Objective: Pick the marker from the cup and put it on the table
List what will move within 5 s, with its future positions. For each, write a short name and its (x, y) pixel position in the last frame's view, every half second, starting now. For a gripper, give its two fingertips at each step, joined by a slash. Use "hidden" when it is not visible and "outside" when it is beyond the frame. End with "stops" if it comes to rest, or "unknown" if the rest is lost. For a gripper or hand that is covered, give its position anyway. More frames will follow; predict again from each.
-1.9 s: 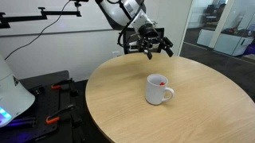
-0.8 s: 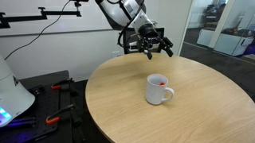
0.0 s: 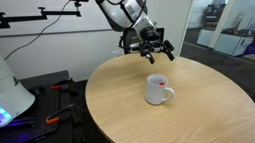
gripper: (154, 63)/(172, 60) (156, 69)/(171, 66) (159, 73)/(172, 69) (158, 73)/(171, 69) (157, 75)/(169, 71) (155, 77)/(164, 74) (156, 79)/(163, 75) (158, 80)/(163, 77) (158, 80)/(162, 78) stops

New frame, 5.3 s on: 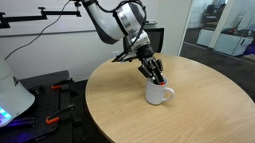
red and white marker: (157, 92) (157, 92) (156, 92) (156, 91) (157, 85) (160, 73) (163, 54) (155, 48) (146, 42) (141, 45) (137, 53)
gripper: (157, 84)/(162, 81) (157, 86)/(161, 83) (158, 86)/(160, 85) (158, 86)/(160, 84) (159, 79)/(161, 78) (162, 66)/(165, 65) (163, 46)/(166, 45) (157, 33)/(159, 32) (145, 32)/(146, 31) (142, 39)/(143, 39) (139, 48)/(140, 48)

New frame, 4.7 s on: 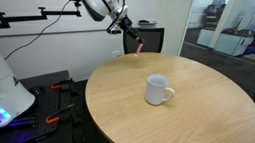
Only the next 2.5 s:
red and white marker: (139, 48) (136, 56) (134, 63) (137, 67) stops
gripper: (141, 42)/(142, 42) (139, 52)/(139, 51) (139, 59)/(139, 59) (141, 60)/(141, 58) (141, 56)/(140, 55) (139, 51)/(140, 50)

